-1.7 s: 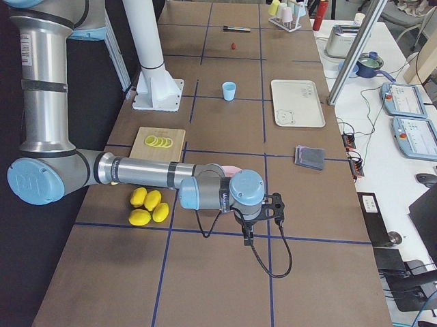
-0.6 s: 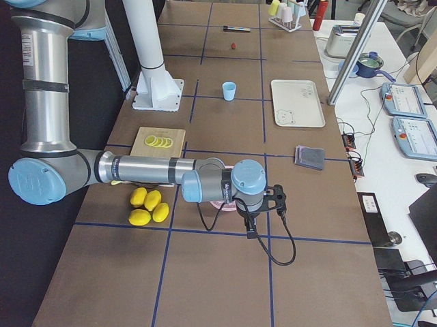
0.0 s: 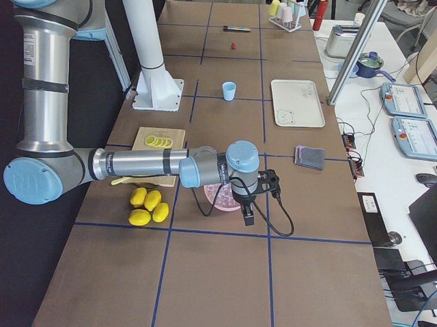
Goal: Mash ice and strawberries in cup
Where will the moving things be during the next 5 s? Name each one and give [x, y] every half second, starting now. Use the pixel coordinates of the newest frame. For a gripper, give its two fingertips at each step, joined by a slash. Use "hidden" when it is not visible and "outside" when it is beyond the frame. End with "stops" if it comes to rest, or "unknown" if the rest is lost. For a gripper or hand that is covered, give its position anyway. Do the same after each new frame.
robot's right gripper: [243, 198]/[248, 221] [233, 179]/[238, 199] [226, 176]/[231, 191] [222, 181]/[226, 193] [218, 183]/[221, 195] [215, 184]/[218, 195] [215, 186]/[218, 197] [217, 187]/[221, 198] stops

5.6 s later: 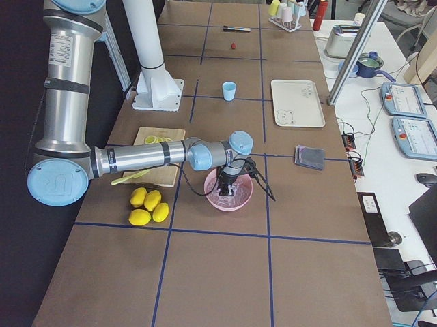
clear ice cube: [227, 195] [233, 186] [240, 177] [246, 143] [246, 108] [236, 88] [233, 86] [230, 85] stops
robot's right gripper: [219, 190]/[221, 194] [221, 184]/[222, 189] [232, 175]/[234, 179] [251, 141]/[252, 146] [246, 103]/[246, 107] [235, 83]/[235, 86] [230, 82]/[230, 84] stops

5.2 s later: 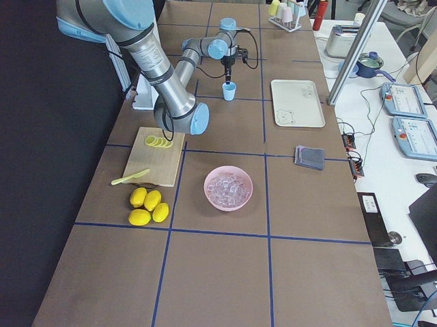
robot's right gripper: [228, 81]/[228, 84] [227, 79]/[228, 84] [227, 75]/[228, 85] [228, 73]/[228, 84] [233, 77]/[233, 88] [234, 92]/[234, 105] [234, 118]/[235, 133] [230, 151]/[233, 169] [229, 172]/[232, 190] [225, 172]/[228, 190] [223, 173]/[226, 190]

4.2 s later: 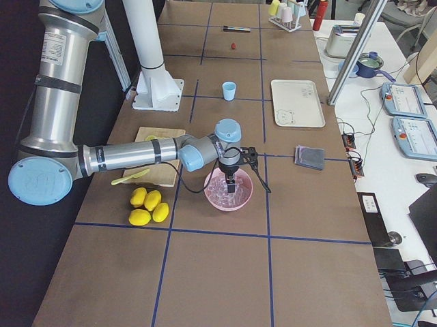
clear ice cube: [226, 189] [226, 189] [226, 189] [226, 189] [226, 189] [226, 189] [227, 189] [228, 186] [229, 180] [229, 173] [231, 153]
robot's right gripper: [228, 173]/[231, 191] [224, 172]/[227, 189] [222, 174]/[225, 190] [222, 176]/[225, 189] [222, 178]/[225, 189] [222, 178]/[225, 189] [223, 178]/[226, 188] [224, 178]/[226, 188] [224, 182]/[225, 187] [226, 175]/[227, 180] [235, 149]/[236, 153]

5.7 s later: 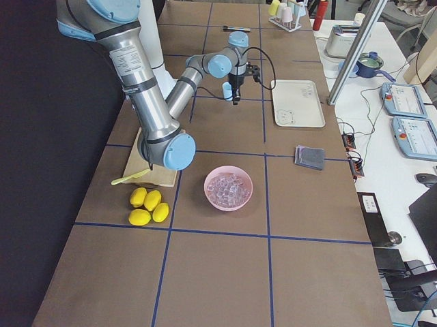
clear ice cube: [236, 104] [232, 89] [229, 80] [228, 82] [227, 84] [227, 86] hidden hidden hidden hidden hidden
robot's right gripper: [234, 100]/[235, 103] [231, 79]/[231, 82] [229, 78]/[229, 81] [228, 81]/[228, 83] [227, 82]/[227, 85] [227, 79]/[227, 86] [227, 75]/[227, 85] [230, 73]/[229, 84] [233, 88]/[233, 100] [234, 109]/[236, 123] [239, 133]/[239, 148]

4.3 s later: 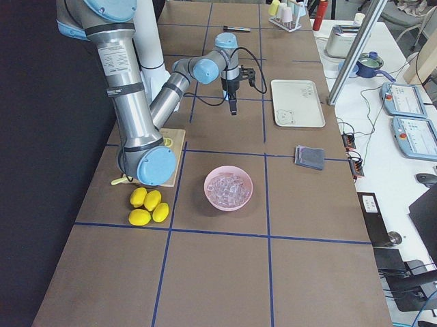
robot's right gripper: [233, 102]/[234, 115] [238, 125]/[239, 140] [240, 146]/[239, 163] [240, 164]/[238, 182] [240, 172]/[237, 189] [240, 180]/[238, 198] [240, 180]/[238, 196] [235, 178]/[234, 193] [233, 180]/[231, 195] stops

